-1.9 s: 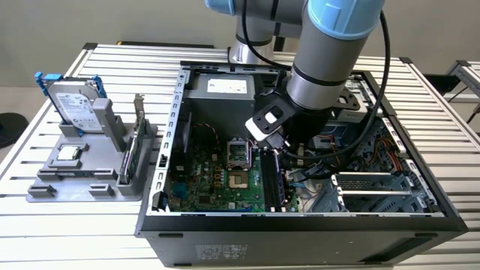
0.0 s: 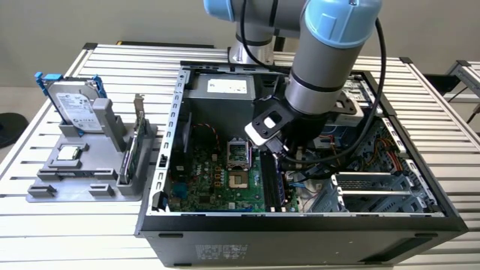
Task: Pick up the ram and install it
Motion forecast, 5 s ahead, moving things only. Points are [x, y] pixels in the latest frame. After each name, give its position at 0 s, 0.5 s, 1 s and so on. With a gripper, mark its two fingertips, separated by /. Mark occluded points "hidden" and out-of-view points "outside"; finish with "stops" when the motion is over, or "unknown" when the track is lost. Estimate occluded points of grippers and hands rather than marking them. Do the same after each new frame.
gripper: [282, 170]/[282, 170] [282, 170]/[282, 170] [281, 171]/[281, 171] [281, 172]/[281, 172] [281, 172]/[281, 172] [282, 169]/[282, 169] [284, 162]/[284, 162] [287, 155]/[287, 155] [290, 148]/[290, 148] [291, 144]/[291, 144] [293, 138]/[293, 138]

